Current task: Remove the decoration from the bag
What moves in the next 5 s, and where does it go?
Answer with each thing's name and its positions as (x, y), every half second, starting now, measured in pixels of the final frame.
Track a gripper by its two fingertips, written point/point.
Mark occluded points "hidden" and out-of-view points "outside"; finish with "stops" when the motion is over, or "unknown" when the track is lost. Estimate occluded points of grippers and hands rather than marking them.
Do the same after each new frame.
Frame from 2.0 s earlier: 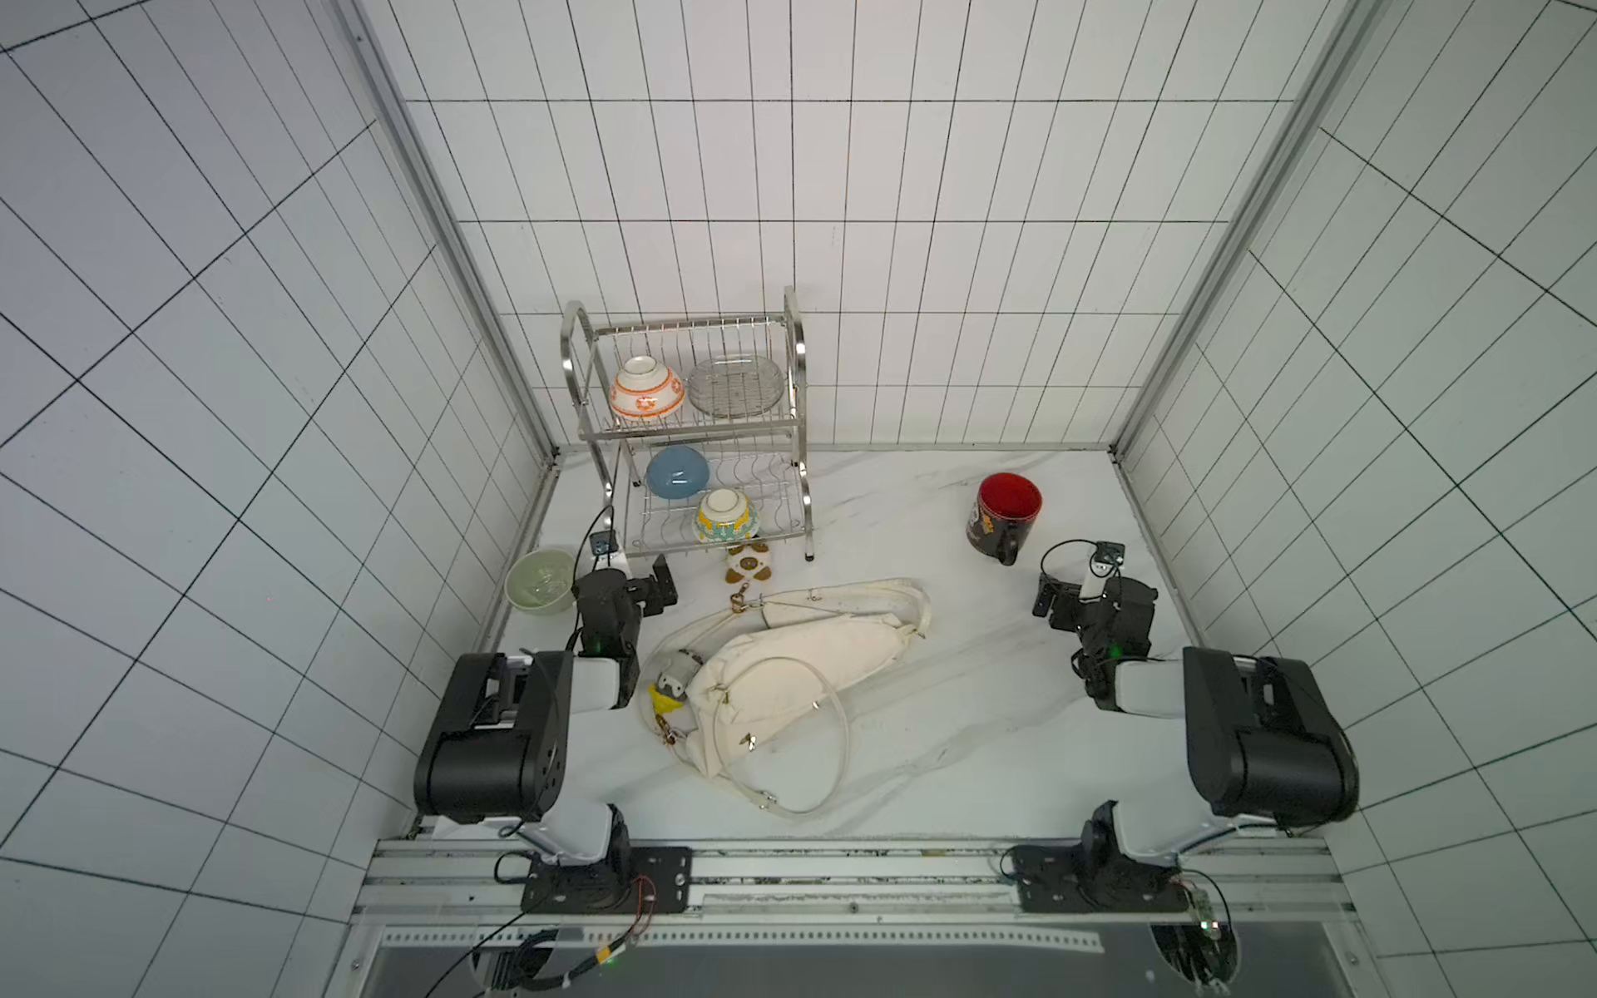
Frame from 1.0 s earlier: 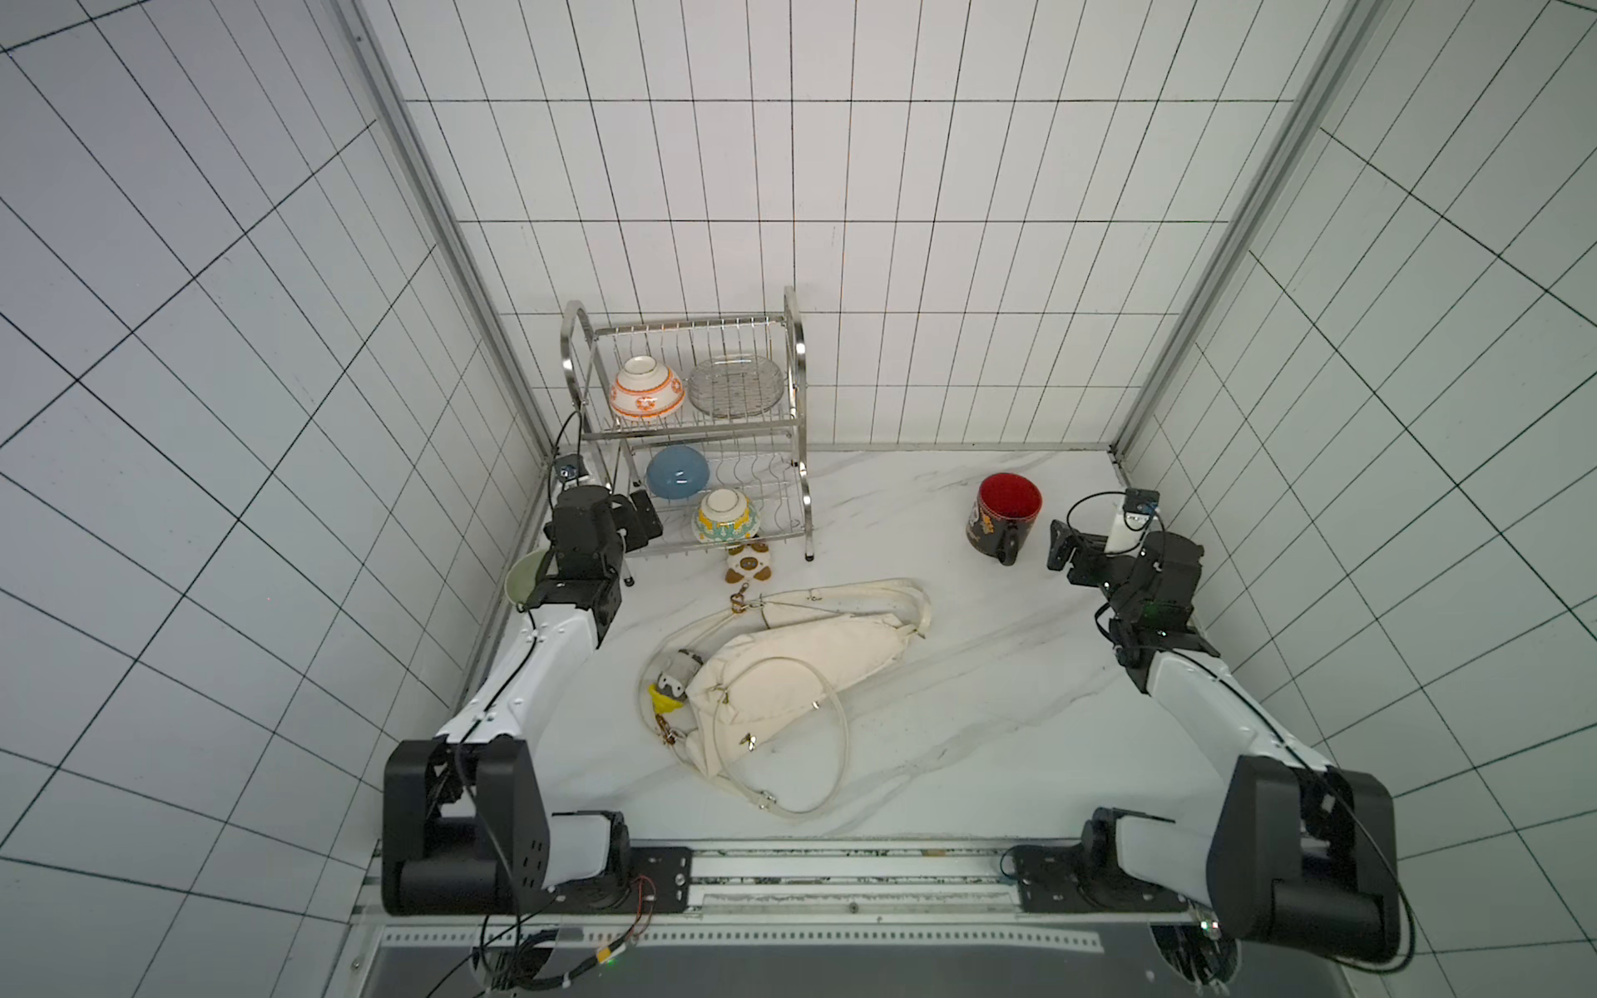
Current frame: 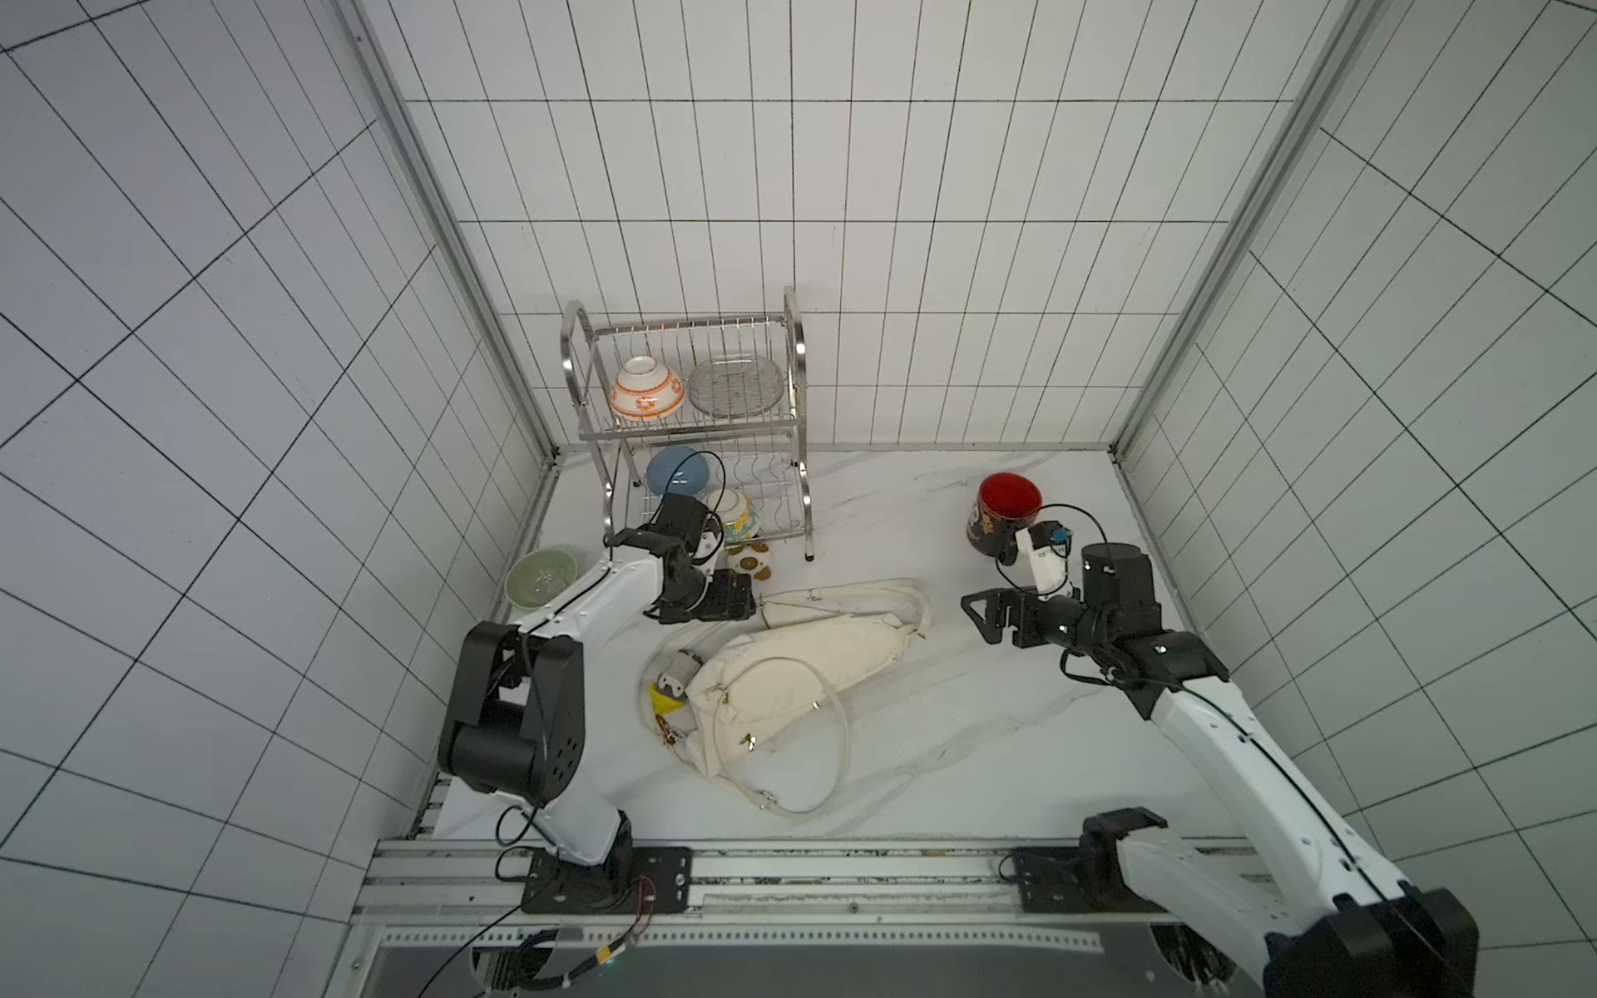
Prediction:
cream handbag with straps: (786, 676) (791, 681) (793, 685) (768, 674) (732, 658) (730, 645) (764, 646) (803, 632) stops
yellow and grey plush charm: (671, 689) (677, 687) (679, 687) (663, 690) hidden hidden (696, 646) (738, 632) (741, 637) (741, 644) (745, 658)
brown and white charm with gold chain: (746, 569) hidden hidden hidden hidden hidden hidden (749, 576) (746, 590) (739, 593) (725, 599)
robot's left gripper: (700, 615)/(754, 612) (737, 644)/(786, 648) (766, 646)/(780, 647) (751, 638)/(752, 638) (712, 572)/(713, 572) (721, 543)/(722, 543) (774, 542)/(775, 542) (780, 525)/(781, 524) (777, 539)/(778, 538) (783, 552)/(784, 551) (780, 568)/(781, 567)
robot's right gripper: (962, 602)/(1012, 595) (950, 609)/(1000, 601) (947, 614)/(998, 607) (948, 614)/(999, 607) (947, 603)/(997, 595) (940, 567)/(986, 554) (897, 583)/(936, 567) (827, 596)/(875, 582) (806, 705)/(838, 643) (794, 735)/(803, 667) (808, 678)/(809, 676)

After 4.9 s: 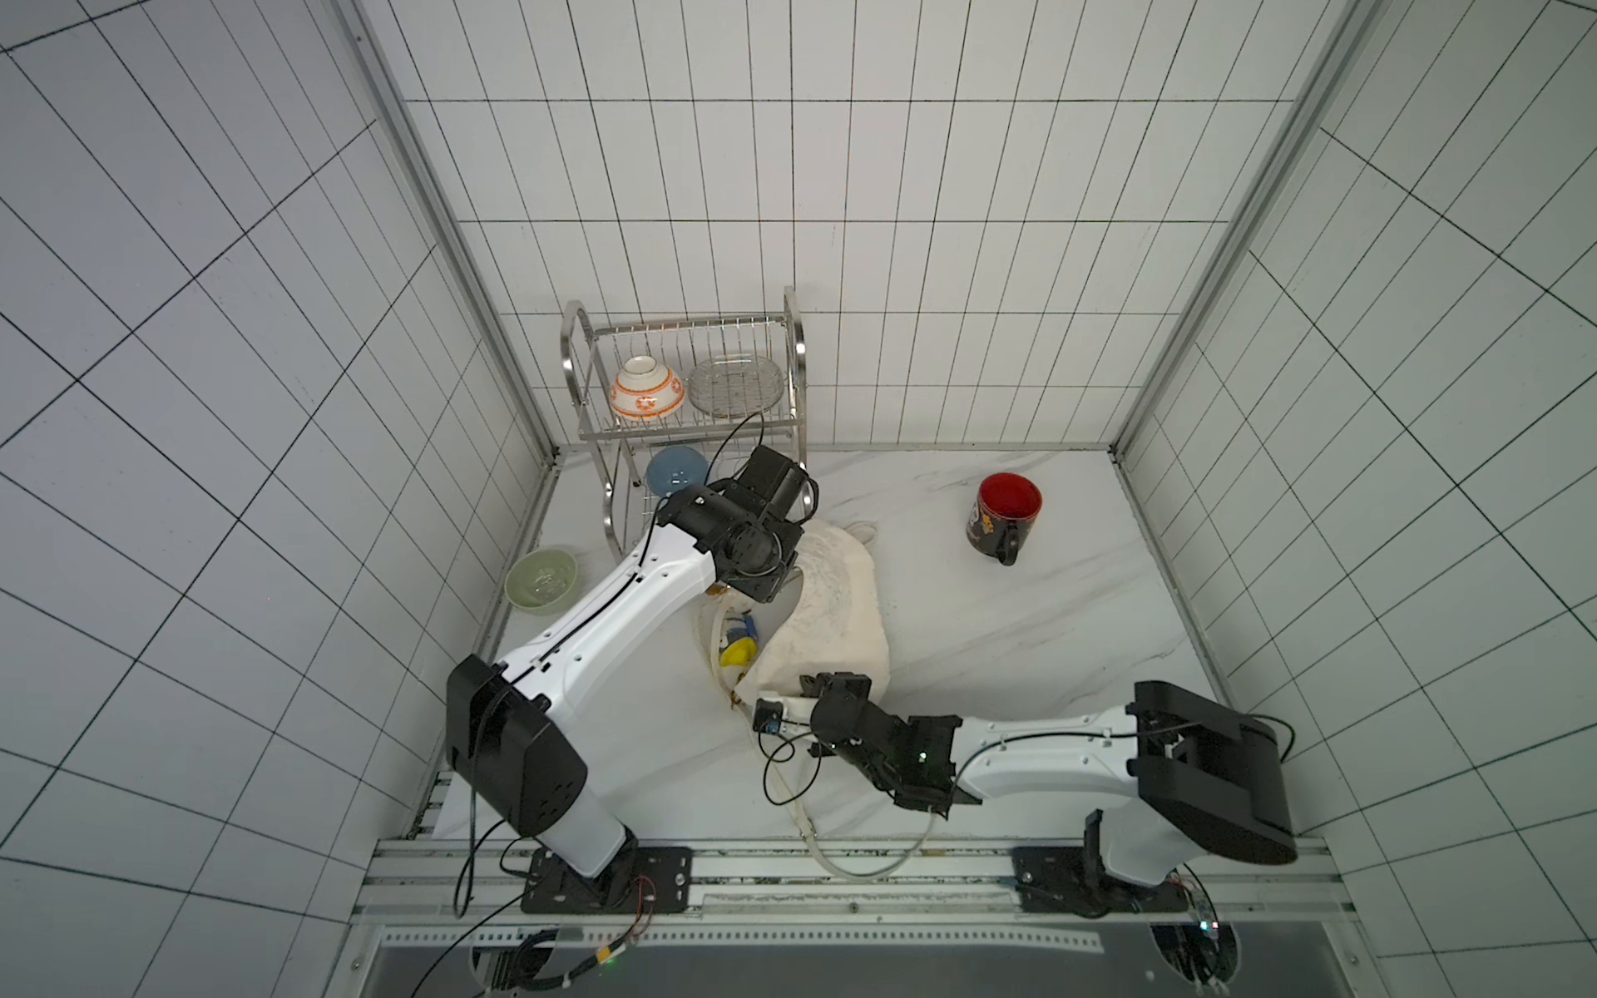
cream handbag with straps: (808, 631) (818, 641) (834, 633) (844, 628) (849, 626) (850, 624) (855, 624) (860, 641) (872, 642) (889, 636) (894, 634)
yellow and grey plush charm: (739, 644) (783, 748) (863, 696) (860, 696) (863, 699) hidden (868, 691) (810, 641) (831, 619) (846, 599) (847, 590)
brown and white charm with gold chain: (724, 589) (734, 664) (756, 669) hidden (780, 647) (777, 652) (778, 652) (761, 692) (735, 690) (752, 685) (762, 680)
robot's left gripper: (782, 567)/(782, 566) (755, 571)/(780, 526) (742, 558)/(791, 552) (818, 655)/(849, 709) (849, 671)/(880, 724) (849, 677)/(861, 691) (839, 674)/(841, 677) (798, 604)/(800, 606) (833, 580)/(834, 582) (852, 557)/(854, 558) (856, 551)/(858, 552)
robot's right gripper: (805, 679)/(806, 676) (846, 632)/(847, 629) (873, 588)/(874, 587) (867, 580)/(868, 579) (871, 576)/(873, 575) (874, 576)/(875, 576) (886, 576)/(888, 576) (888, 606)/(889, 605) (891, 635)/(909, 622) (941, 599)/(966, 578) (907, 585)/(925, 562)

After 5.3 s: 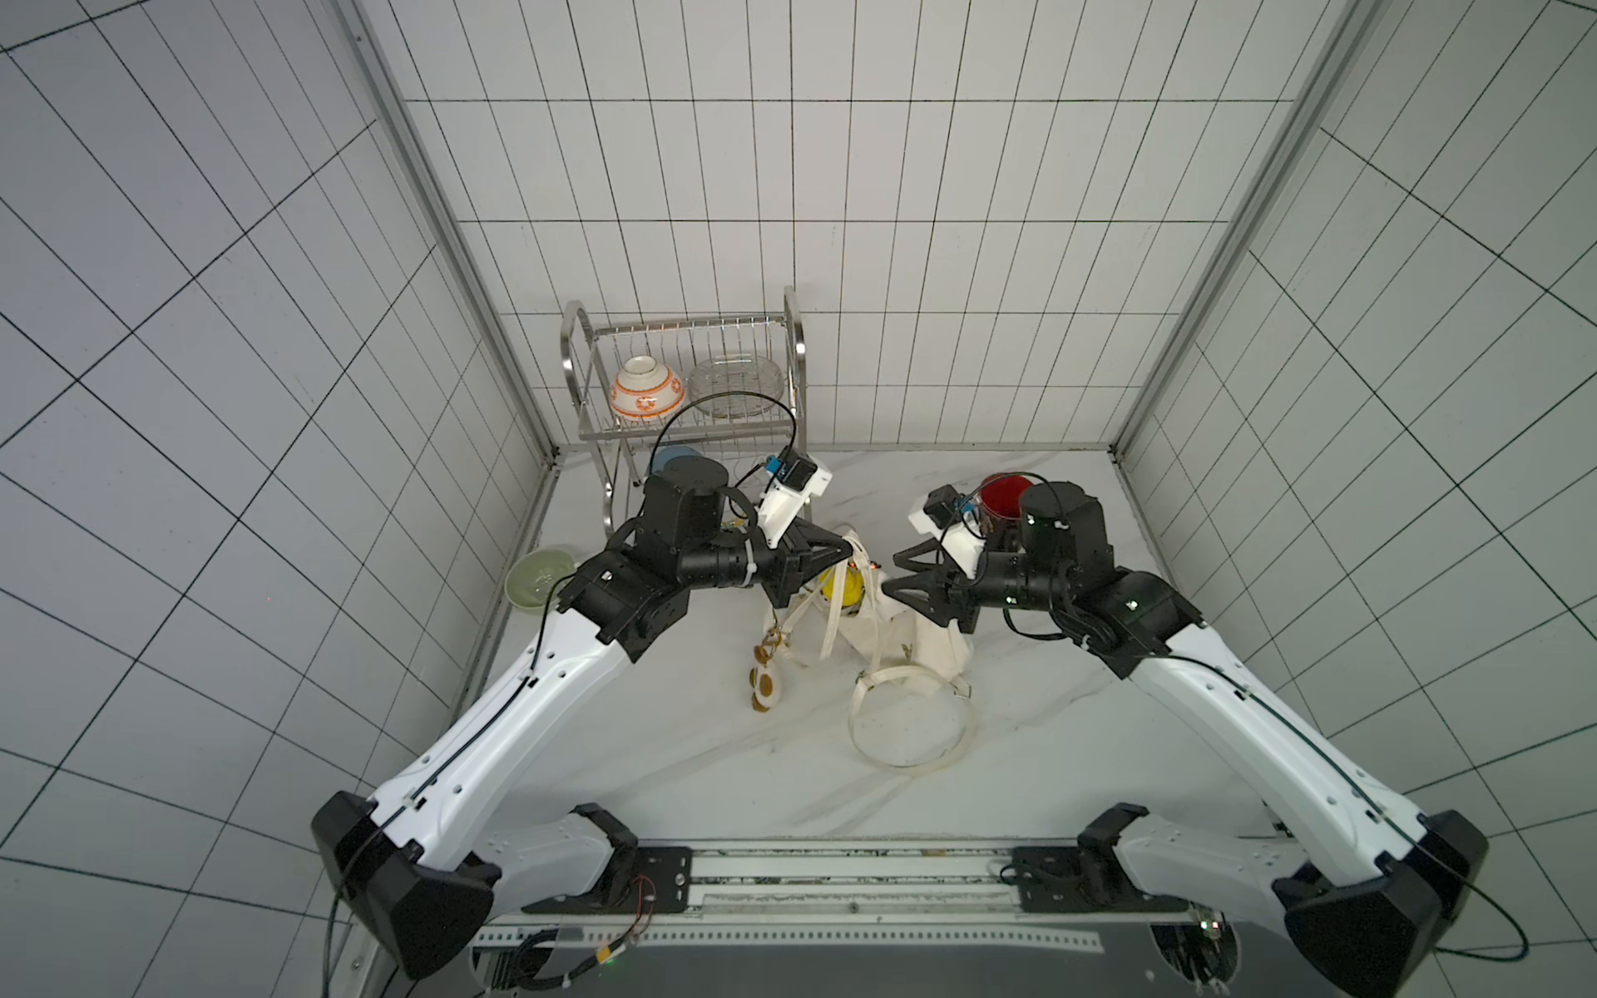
cream handbag with straps: (893, 634) (868, 636) (836, 639) (846, 646) (846, 646) (848, 646) (848, 646) (848, 646) (849, 649) stops
yellow and grey plush charm: (843, 589) (845, 578) (853, 574) (861, 621) (863, 619) (861, 619) (861, 619) (861, 619) (863, 615) (870, 611) (886, 625)
brown and white charm with gold chain: (764, 676) (765, 650) (766, 621) (764, 634) (771, 631) (773, 629) (774, 629) (774, 629) (776, 635) (766, 646) (759, 646)
robot's left gripper: (849, 546)/(850, 547) (838, 519)/(840, 521) (833, 536)/(834, 537) (817, 541)/(818, 543) (821, 540)/(823, 542) (823, 535)/(824, 536) (824, 536)/(825, 537) (824, 536)/(825, 538) (824, 551)/(825, 553) (831, 575)/(832, 577) (809, 556)/(810, 558)
robot's right gripper: (882, 588)/(893, 562) (828, 629)/(834, 611) (803, 580)/(810, 572) (851, 620)/(859, 604) (859, 610)/(872, 588) (838, 588)/(853, 567) (837, 581)/(850, 565) (838, 579)/(846, 569) (846, 575)/(851, 569) (853, 572)/(858, 567) (891, 588)/(901, 579)

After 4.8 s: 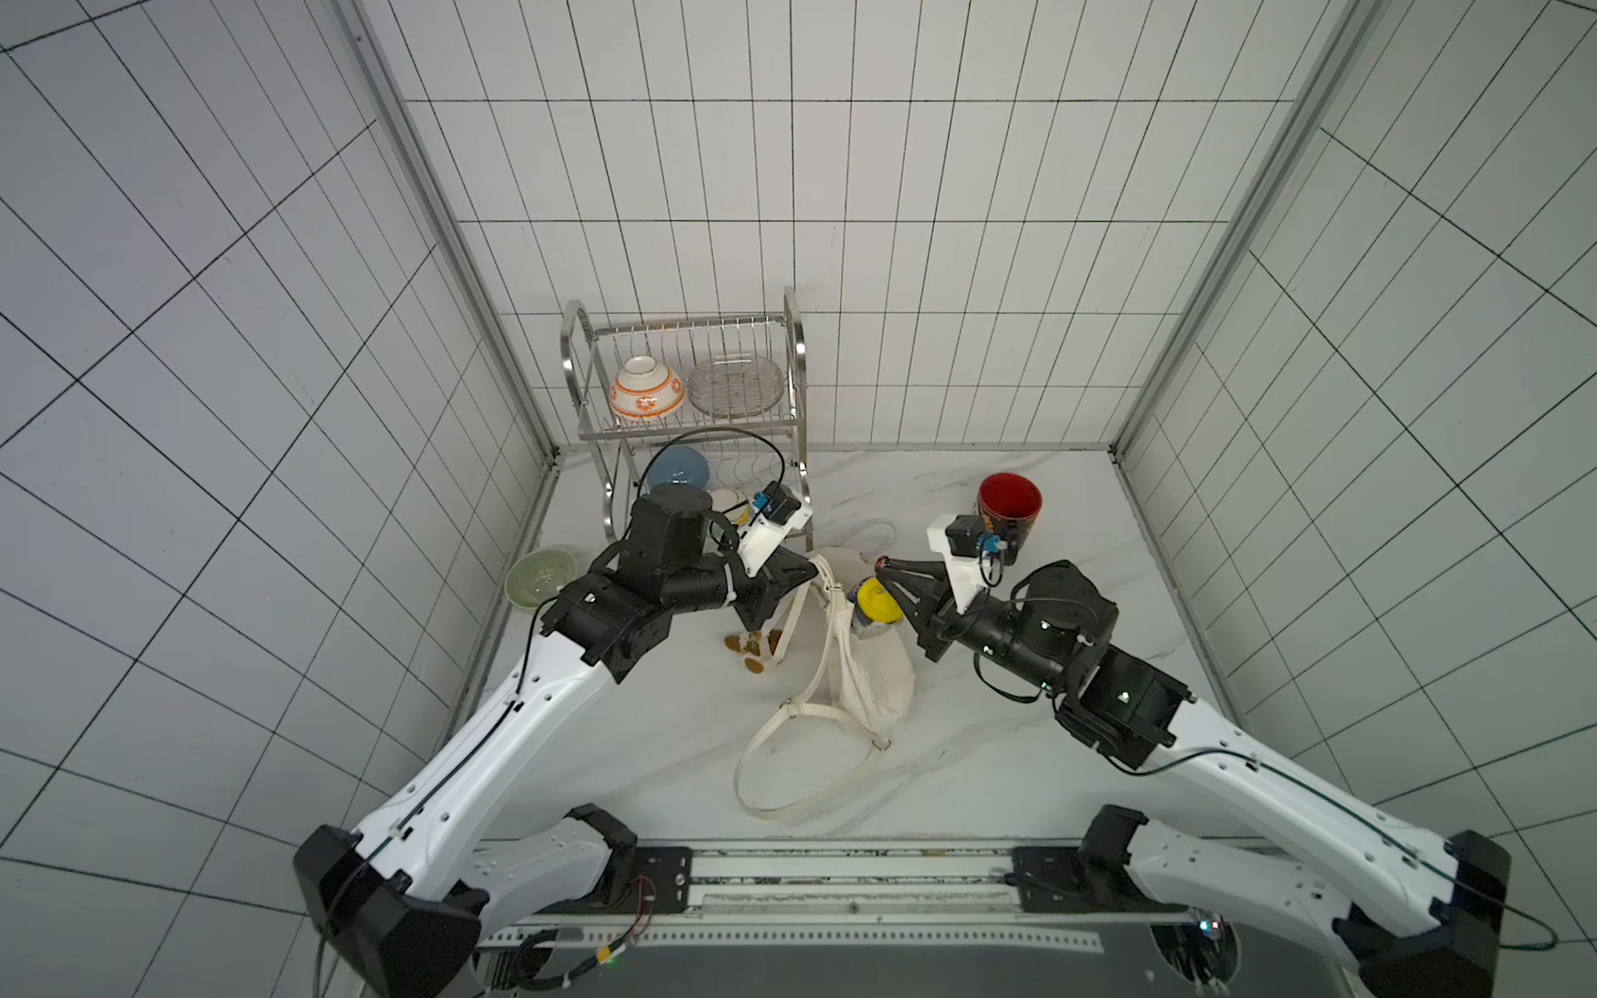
cream handbag with straps: (858, 659) (854, 652) (870, 648) (877, 633) (873, 624) stops
yellow and grey plush charm: (876, 606) (901, 652) (941, 655) (1002, 644) (1018, 641) hidden hidden (1018, 641) stops
brown and white charm with gold chain: (751, 649) (772, 642) (781, 654) (779, 648) (779, 644) (777, 644) (769, 647) (757, 656) (776, 654) hidden (785, 662)
robot's left gripper: (813, 567)/(814, 569) (839, 546)/(840, 547) (889, 581)/(890, 582) (858, 534)/(860, 535) (847, 510)/(849, 511) (851, 525)/(852, 525) (828, 514)/(840, 518) (792, 517)/(818, 536) (740, 624)/(772, 653) (789, 619)/(813, 661) (792, 619)/(794, 621)
robot's right gripper: (880, 570)/(886, 564) (897, 623)/(908, 613) (894, 619)/(910, 607) (930, 594)/(957, 578) (864, 627)/(904, 589) (851, 602)/(865, 590) (857, 583)/(859, 582) (857, 572)/(858, 571) (865, 558)/(866, 557) stops

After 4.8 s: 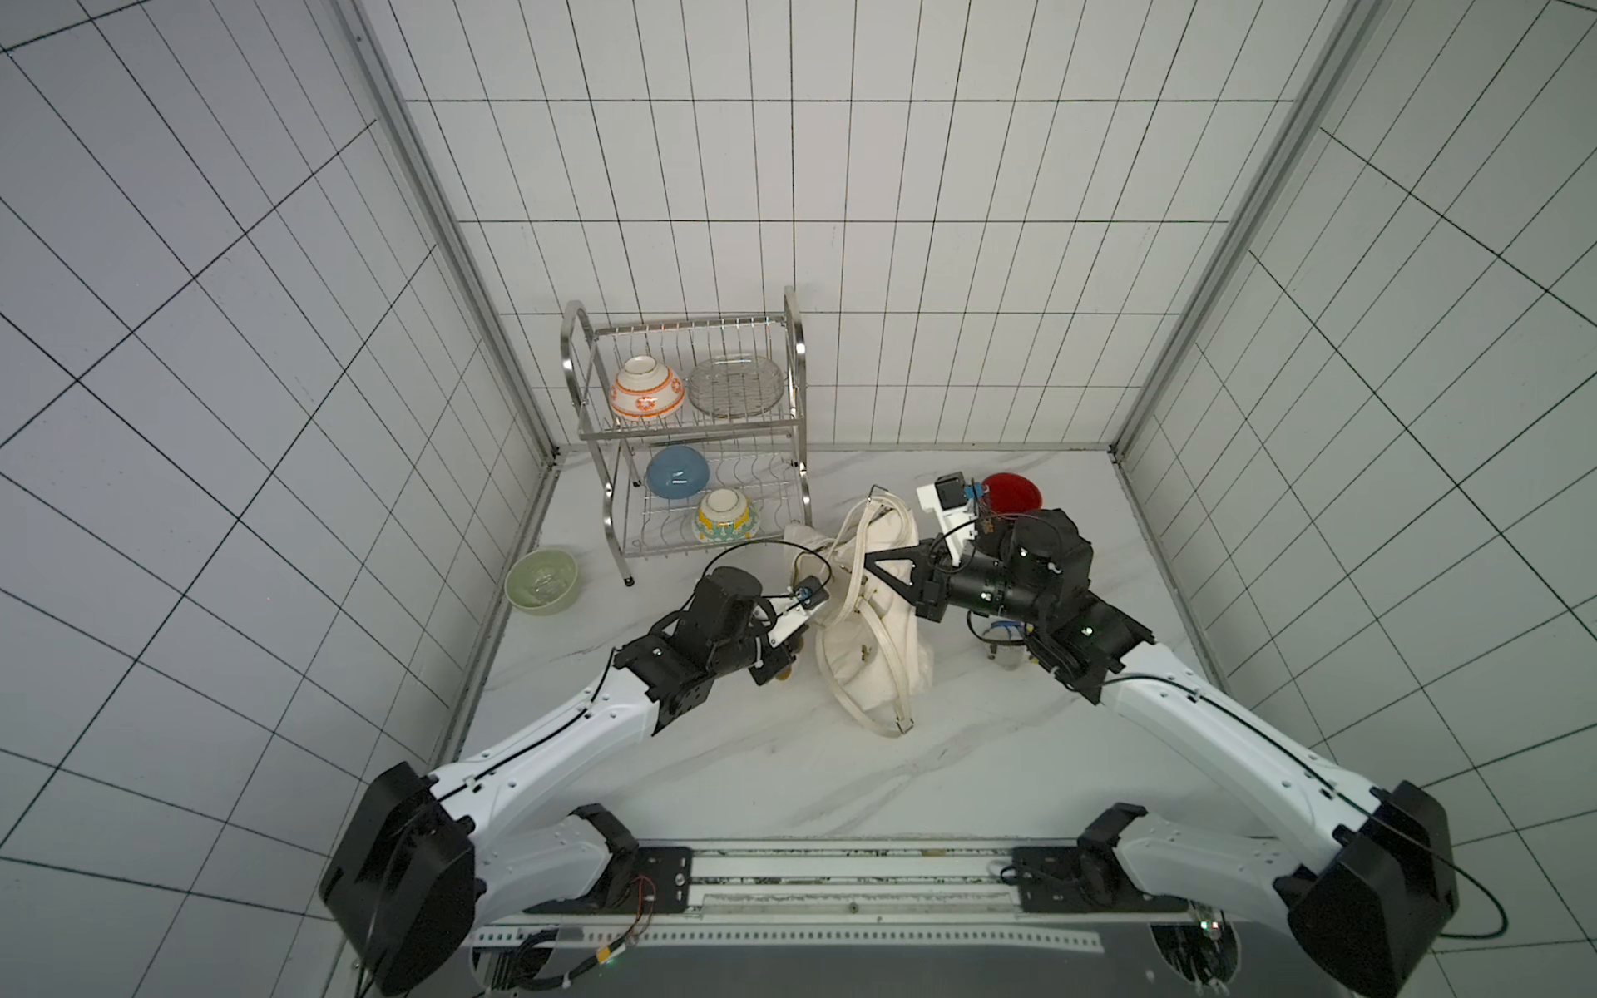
cream handbag with straps: (868, 616) (868, 621) (825, 647) (819, 634) (825, 617) (828, 616) (827, 620) (826, 621) (828, 623) (834, 633) (850, 653)
brown and white charm with gold chain: (786, 661) (783, 664) (795, 626) (804, 602) (810, 582) (822, 573) (835, 582) (837, 586) (840, 586) (850, 592) (873, 609)
robot's left gripper: (796, 617)/(803, 627) (783, 606)/(785, 608) (782, 557)/(784, 558) (795, 526)/(796, 527) (785, 507)/(786, 507) (797, 498)/(798, 498) (816, 501)/(818, 500) (813, 508)/(815, 507) (817, 511)/(818, 510) (828, 516)/(829, 516) (812, 530)/(828, 542)
robot's right gripper: (865, 557)/(866, 555) (870, 563)/(871, 562) (862, 584)/(864, 583) (865, 587)/(884, 574) (916, 582)/(948, 561) (897, 581)/(923, 557) (839, 548)/(855, 533) (828, 542)/(833, 538) (826, 550)/(833, 544) (850, 556)/(852, 554) (876, 575)/(877, 573)

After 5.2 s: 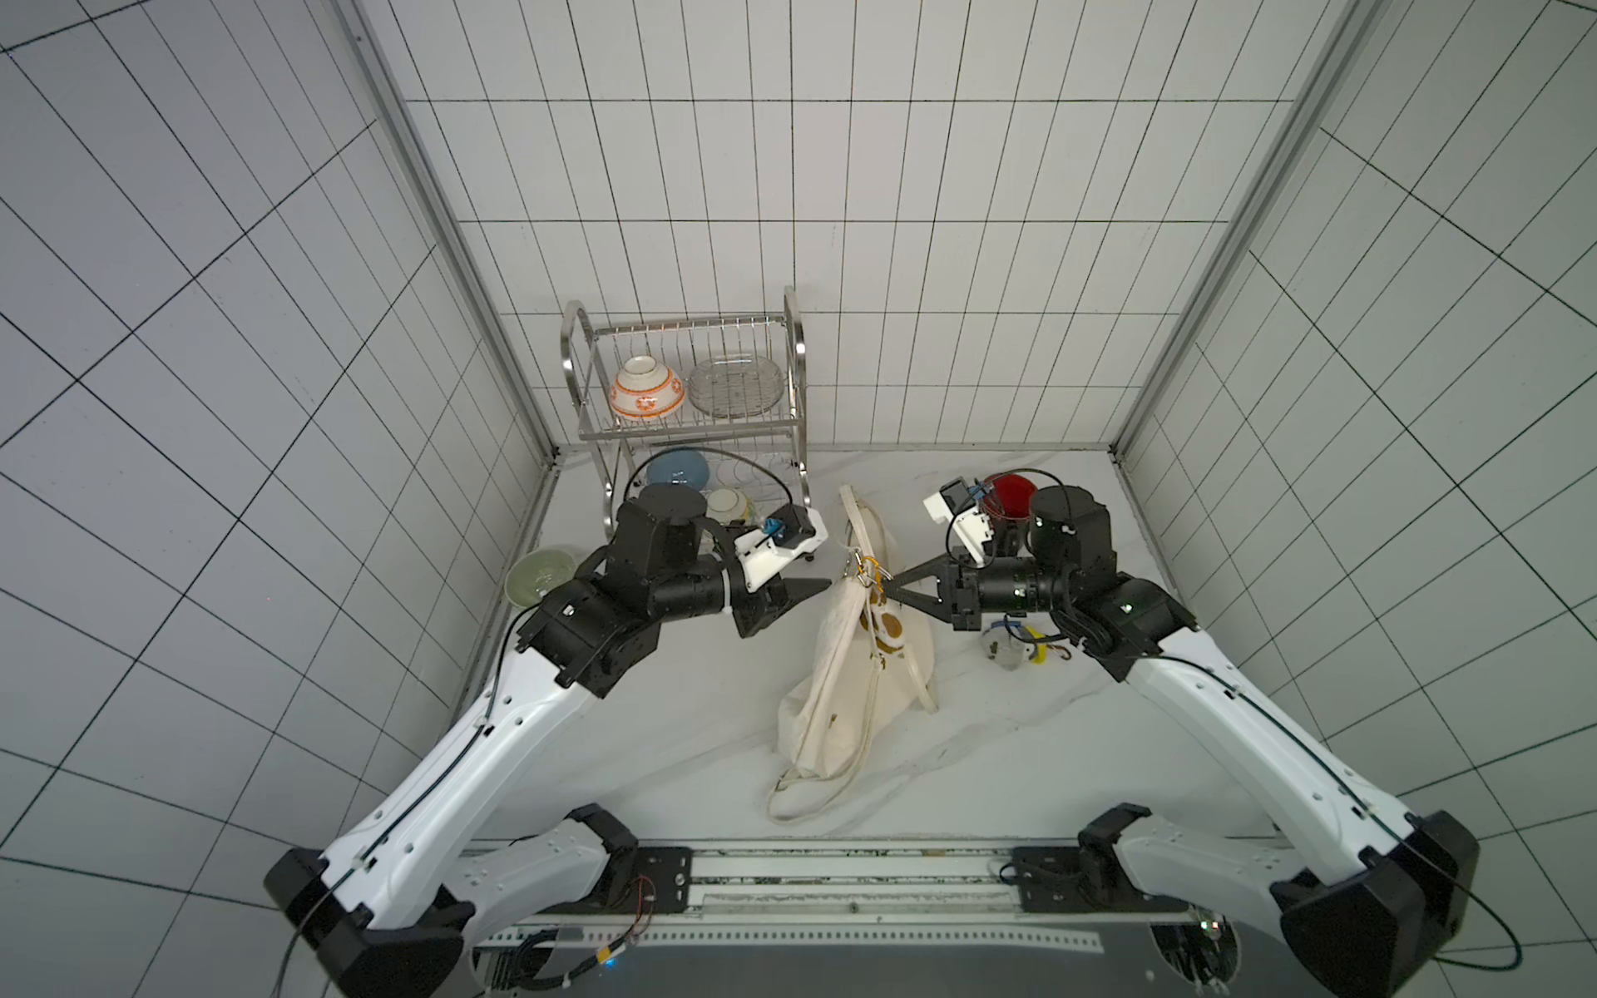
cream handbag with straps: (858, 664) (881, 684) (881, 696) (881, 699) (881, 704) (881, 706) (881, 706) (883, 706) (909, 710) (920, 707) (919, 693)
brown and white charm with gold chain: (886, 619) (903, 646) (906, 659) (908, 669) (906, 676) (905, 684) (902, 683) (899, 681) (915, 674) (927, 659) (935, 628)
robot's left gripper: (813, 550)/(826, 582) (847, 548)/(847, 585) (858, 558)/(857, 599) (881, 577)/(868, 617) (871, 563)/(853, 602) (894, 588)/(871, 629) (873, 593)/(862, 621) (870, 598)/(869, 600) (862, 614)/(862, 617) (884, 601)/(885, 603) (900, 581)/(901, 582)
robot's right gripper: (885, 587)/(886, 586) (894, 612)/(894, 611) (902, 626)/(902, 624) (904, 631)/(904, 630) (907, 643)/(907, 642) (909, 650)/(909, 649) (910, 653)/(911, 652) (912, 658)/(912, 657) (908, 644)/(908, 641) (936, 637)/(949, 617) (930, 646)/(951, 613)

